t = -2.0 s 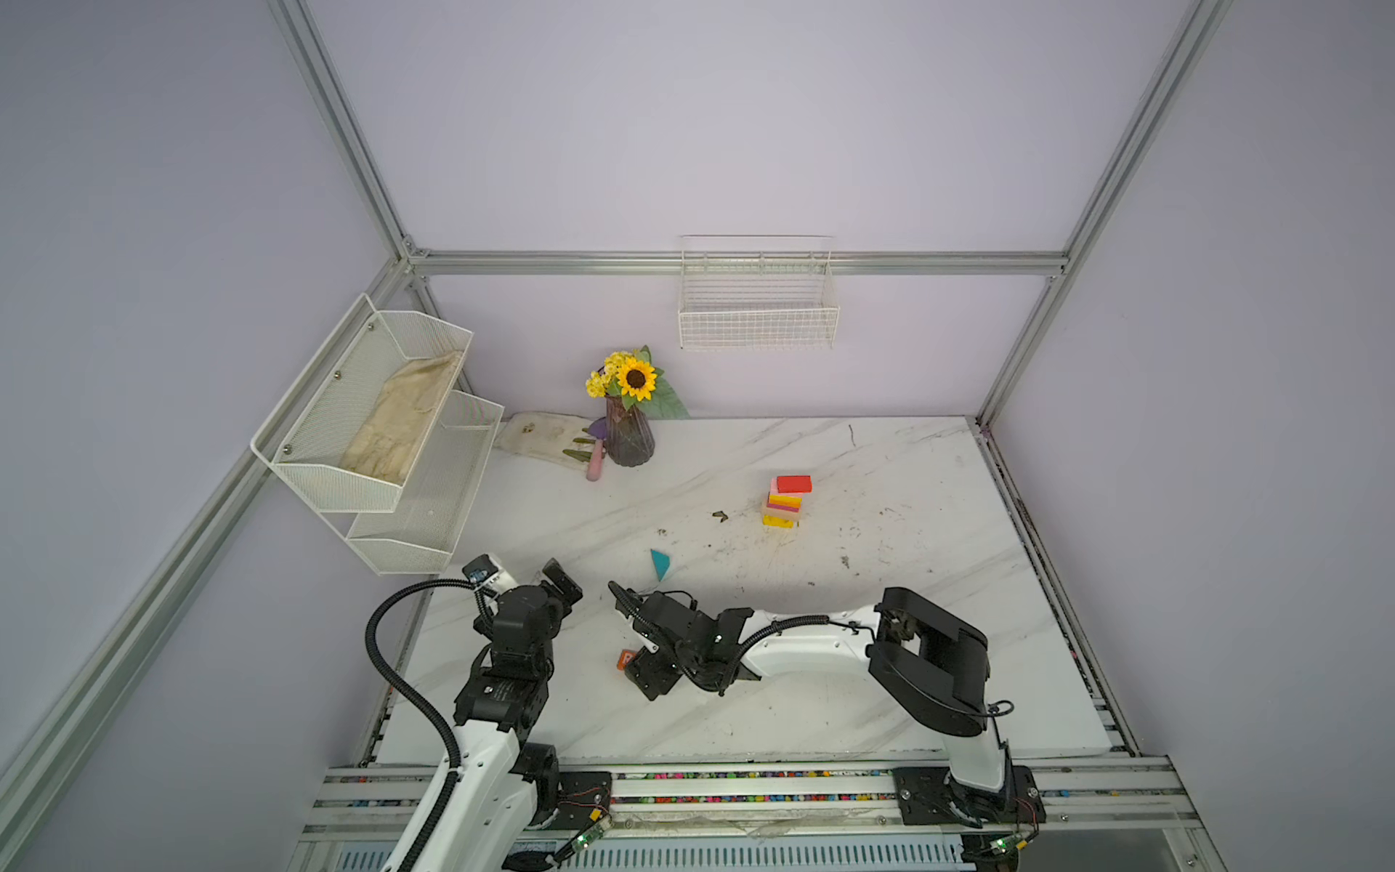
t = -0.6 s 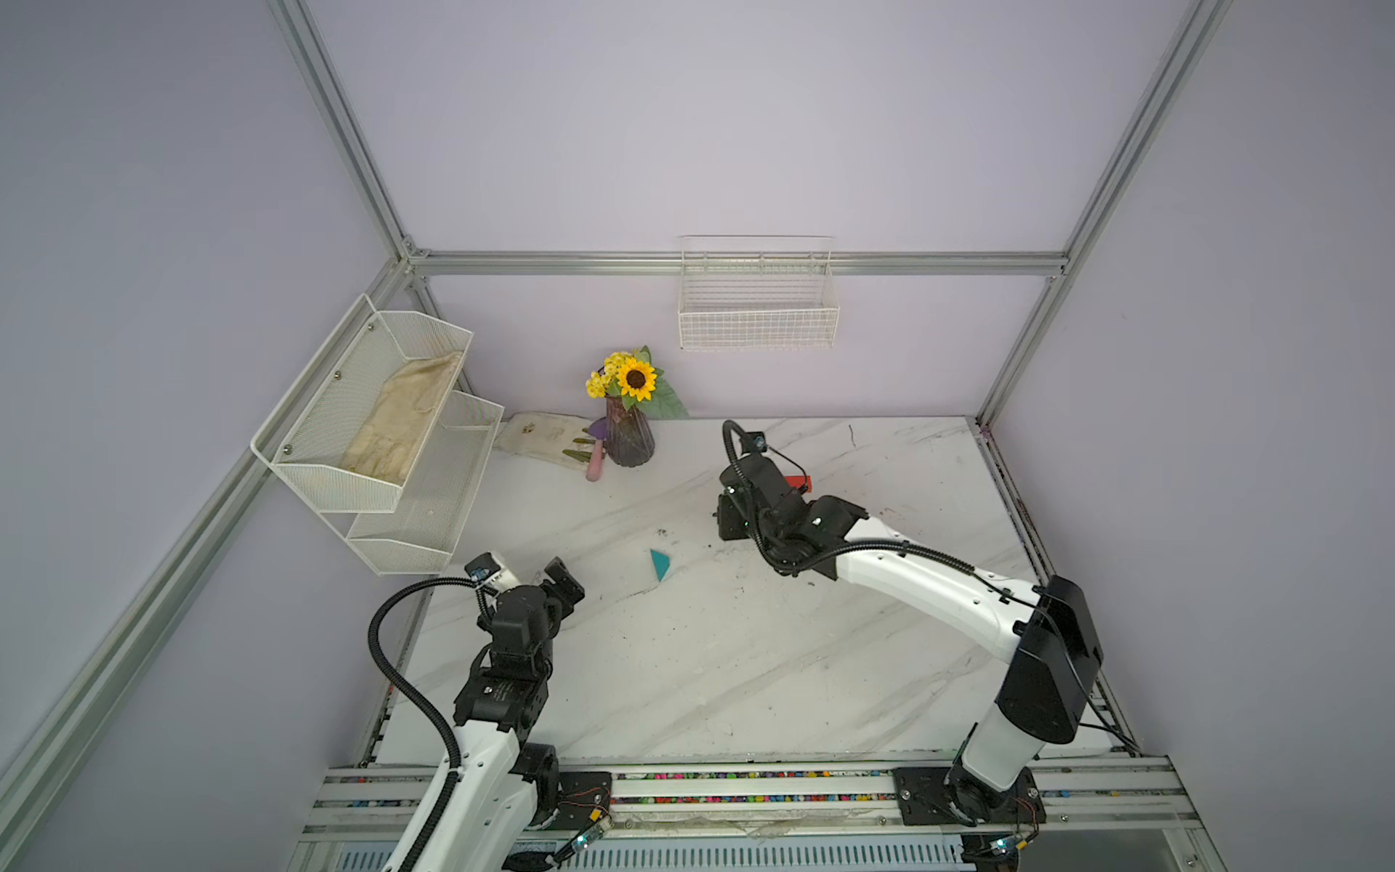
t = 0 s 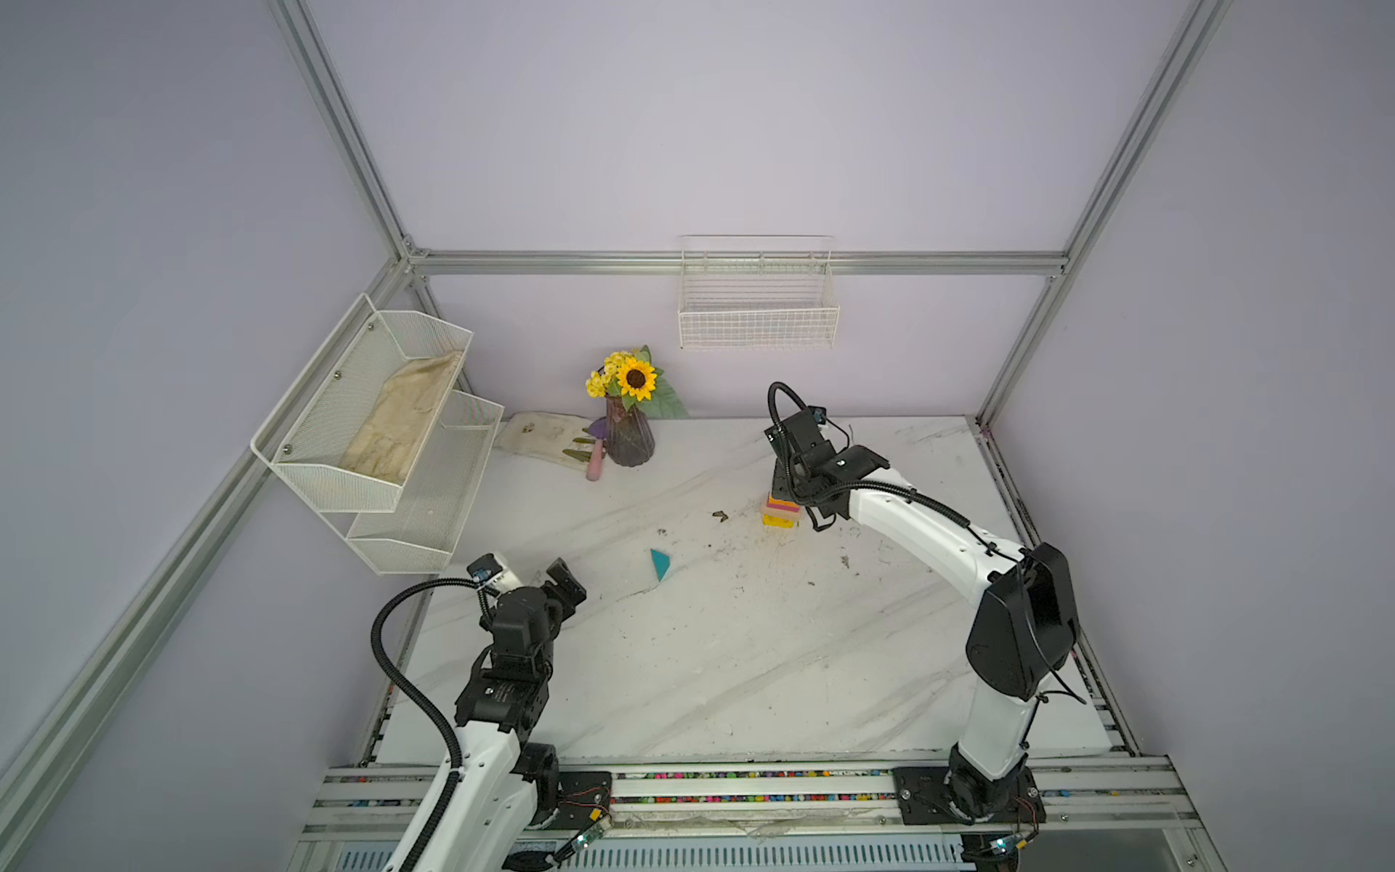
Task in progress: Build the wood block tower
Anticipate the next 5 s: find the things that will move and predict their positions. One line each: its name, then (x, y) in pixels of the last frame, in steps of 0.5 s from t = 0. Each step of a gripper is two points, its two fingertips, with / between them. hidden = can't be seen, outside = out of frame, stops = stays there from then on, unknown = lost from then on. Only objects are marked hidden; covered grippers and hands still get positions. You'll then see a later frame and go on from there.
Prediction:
left gripper: (560, 558)/(586, 593) (560, 558)/(586, 593) (560, 558)/(586, 593) (560, 558)/(586, 593) (560, 558)/(586, 593) (560, 558)/(586, 593) (560, 558)/(586, 593) (560, 558)/(586, 593) (565, 557)/(590, 593) (574, 556)/(596, 593) (636, 571)/(646, 608)
right gripper: (778, 473)/(778, 497) (776, 464)/(776, 486) (774, 467)/(774, 488) (770, 462)/(768, 489) (765, 458)/(762, 490) (764, 458)/(761, 493) (766, 460)/(764, 495) (767, 460)/(765, 495) (766, 460)/(763, 495) (763, 460)/(759, 495) (794, 449)/(789, 490)

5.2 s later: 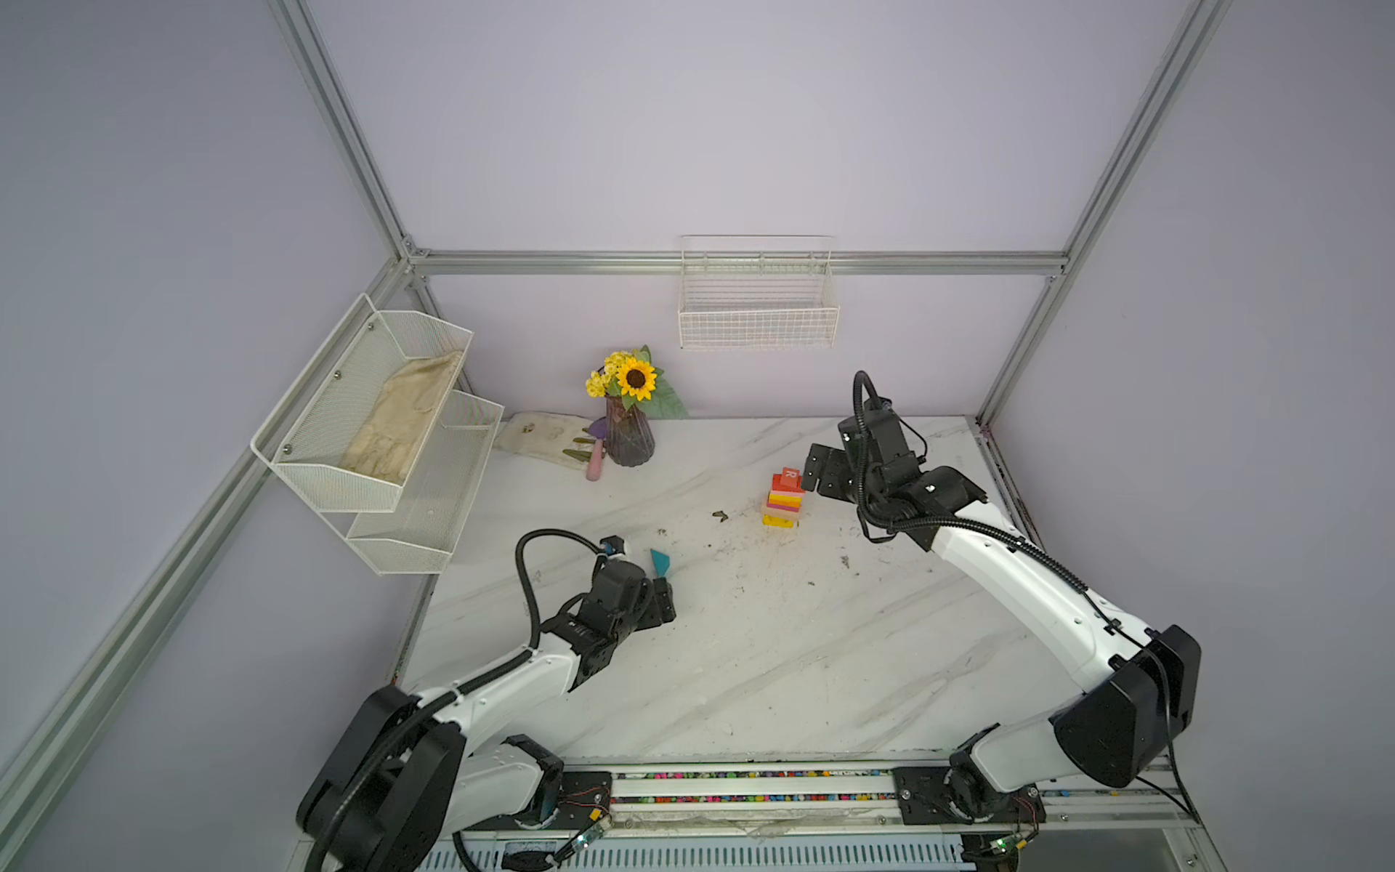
teal triangular block: (660, 562) hidden hidden hidden hidden (697, 571) hidden hidden hidden (726, 549) hidden
left gripper: (667, 580)/(674, 617) (689, 549)/(691, 580) (689, 551)/(691, 578) (692, 546)/(700, 569) (697, 537)/(711, 557) (696, 542)/(703, 563) (619, 529)/(632, 554) (579, 538)/(597, 563) (589, 548)/(601, 575) (660, 544)/(655, 579) (703, 541)/(695, 572)
right gripper: (811, 445)/(804, 488) (813, 464)/(804, 508) (805, 466)/(799, 510) (804, 467)/(797, 511) (795, 474)/(789, 517) (759, 499)/(756, 542) (691, 559)/(694, 599) (684, 561)/(688, 598) (704, 552)/(707, 586) (740, 550)/(741, 583) (765, 542)/(764, 578)

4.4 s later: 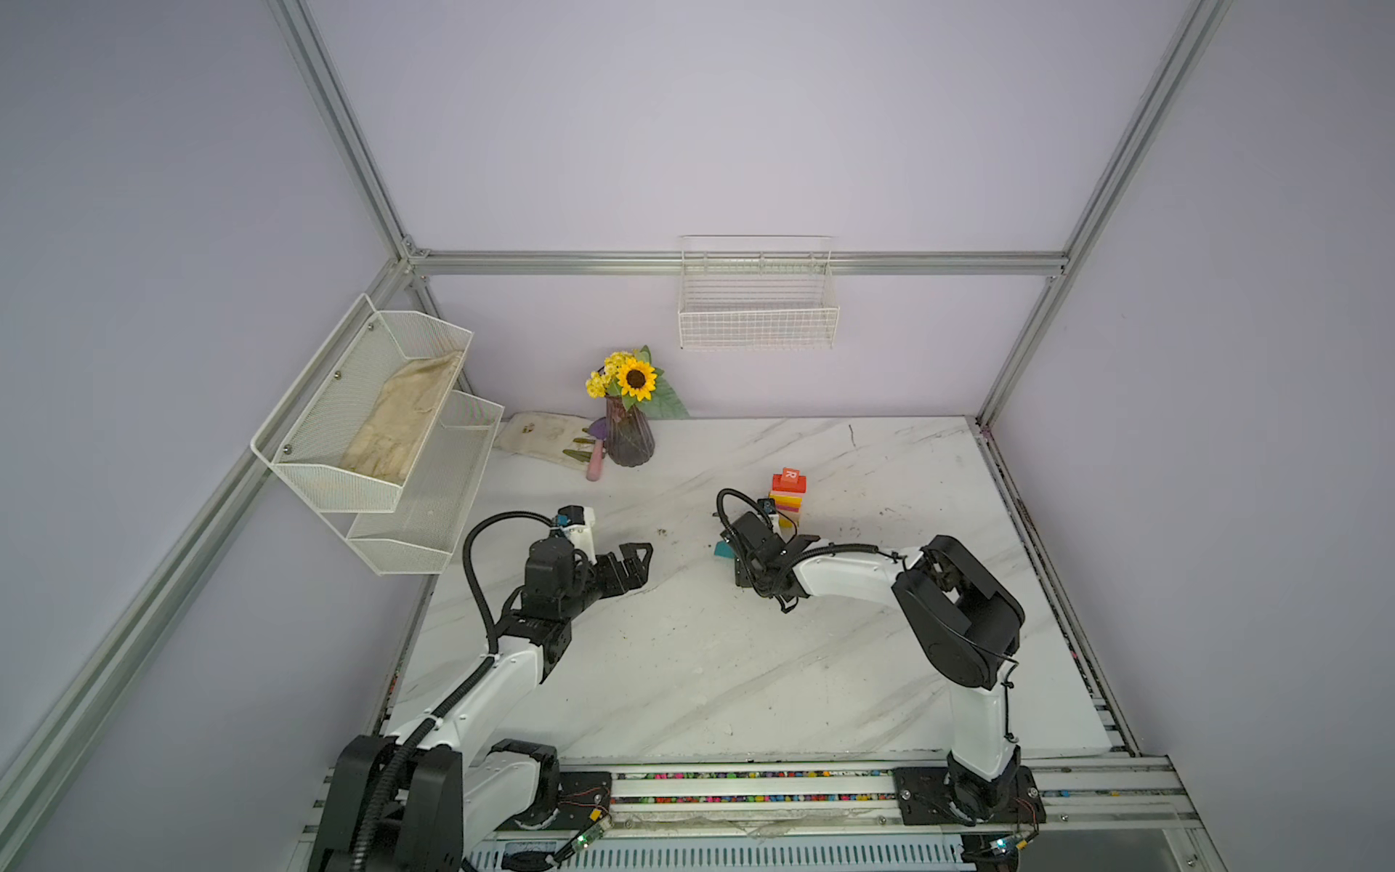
teal triangular block: (726, 549) hidden hidden hidden hidden hidden (741, 507) (758, 462) (777, 466) (793, 477) (796, 476)
left gripper: (652, 545)/(647, 580) (694, 541)/(687, 574) (737, 538)/(727, 567) (754, 549)/(742, 574) (749, 559)/(736, 582) (742, 547)/(727, 574) (743, 508)/(728, 534) (758, 460)/(746, 481) (777, 460)/(770, 479) (793, 469)/(789, 486) (796, 467)/(792, 485)
right gripper: (735, 552)/(737, 584) (760, 543)/(759, 579) (785, 535)/(782, 573) (797, 533)/(792, 573) (800, 532)/(795, 574) (821, 524)/(814, 564) (837, 508)/(829, 548) stops

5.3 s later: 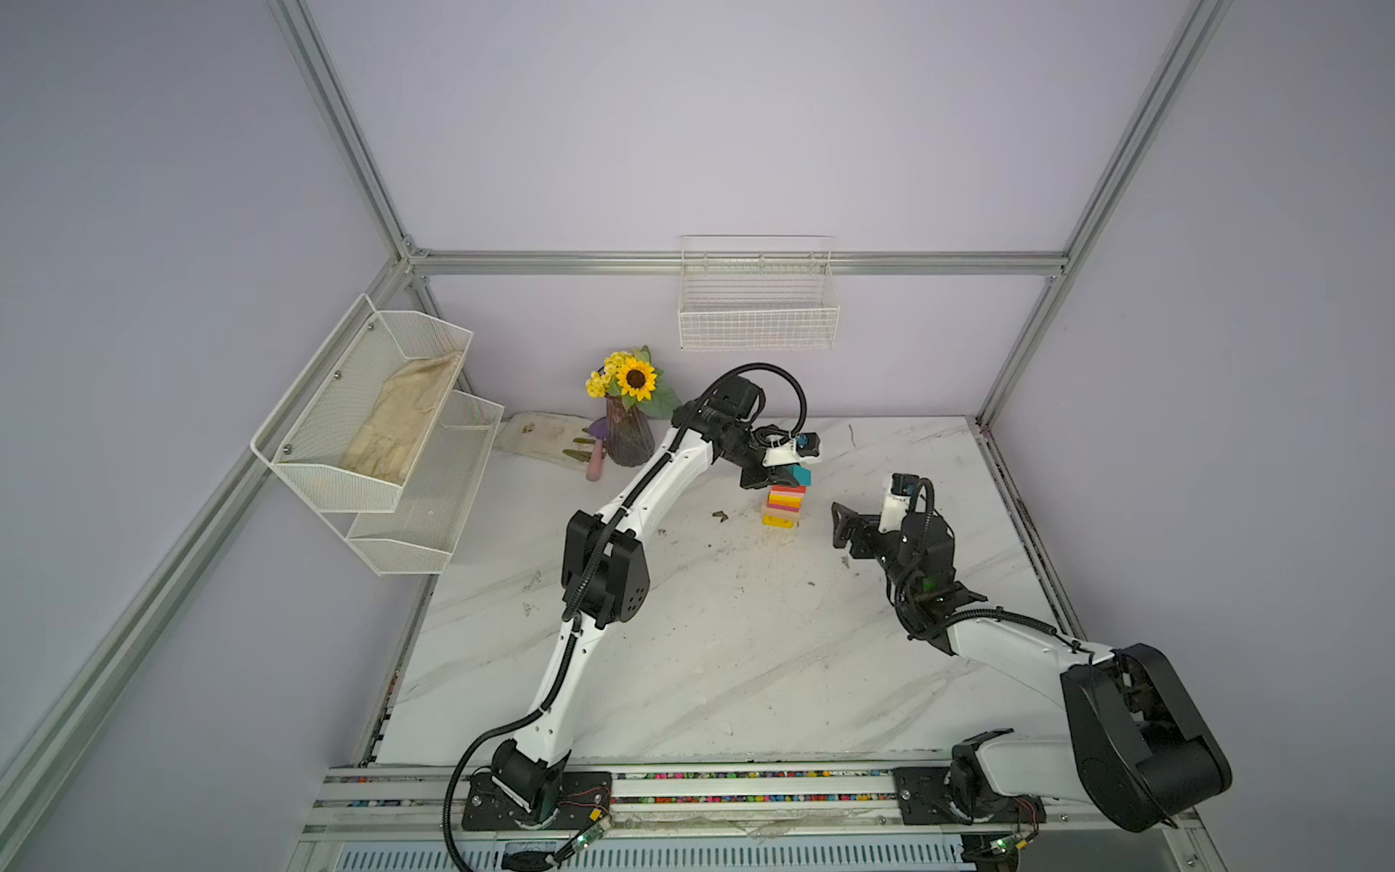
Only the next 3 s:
left gripper: (798, 467)/(793, 484) (798, 460)/(792, 479) (795, 454)/(787, 477) (792, 447)/(779, 477) (688, 481)/(689, 516) (570, 539)/(579, 576) (591, 552)/(595, 589)
right gripper: (833, 504)/(835, 545) (831, 505)/(833, 547) (836, 502)/(836, 543) (845, 495)/(841, 537) (897, 483)/(881, 521) (915, 503)/(900, 538) (889, 525)/(881, 560)

